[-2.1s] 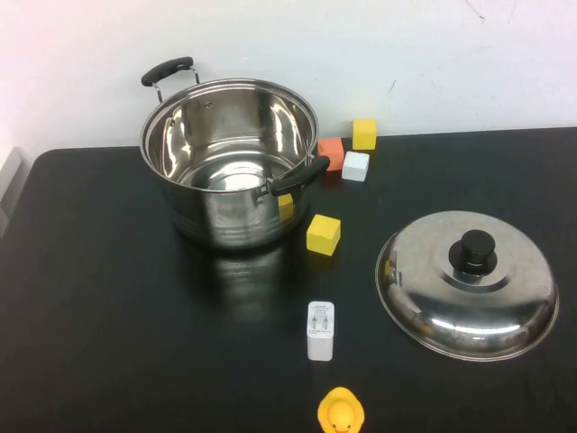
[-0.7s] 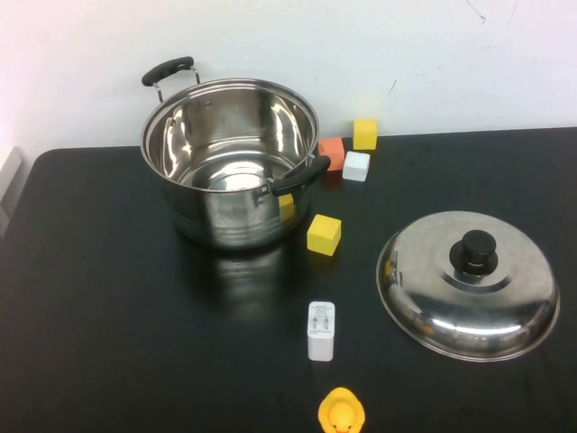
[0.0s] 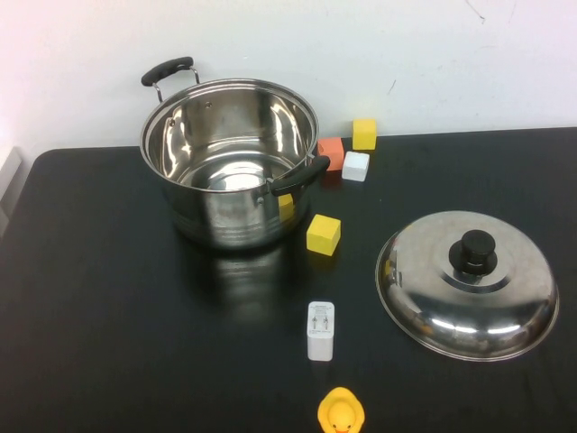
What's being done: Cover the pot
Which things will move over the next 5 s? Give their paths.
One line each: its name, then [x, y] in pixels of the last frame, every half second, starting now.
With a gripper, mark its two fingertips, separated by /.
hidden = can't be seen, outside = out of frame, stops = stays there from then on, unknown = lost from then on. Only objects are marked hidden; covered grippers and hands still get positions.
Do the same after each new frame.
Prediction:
steel pot lid with black knob: [467, 285] [467, 285] [468, 285] [469, 284] [470, 283] [418, 205] [300, 99] [241, 75] [231, 101] [232, 120] [230, 124]
robot's right gripper: outside outside [492, 172]/[539, 150] [471, 243]/[511, 228] [464, 250]/[492, 240] [418, 165]/[445, 149] [287, 43]/[309, 22] [224, 37]/[244, 19] [220, 62]/[239, 45] [213, 85]/[232, 68] [213, 89]/[231, 72]

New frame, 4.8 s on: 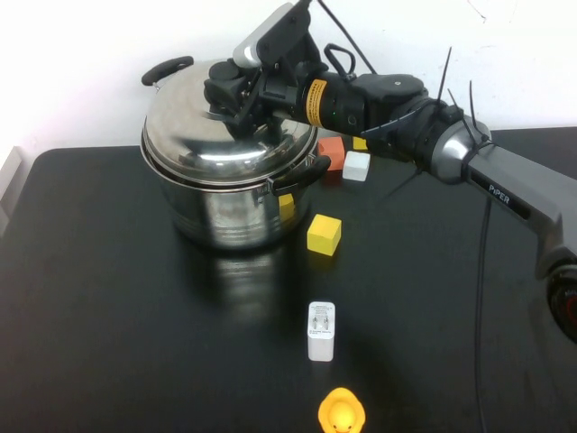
robot's right gripper: [213, 88]/[231, 70] [213, 93]/[231, 75] [213, 96]/[231, 78] [217, 58]/[234, 39] outside outside [406, 44]/[407, 43] outside outside outside outside

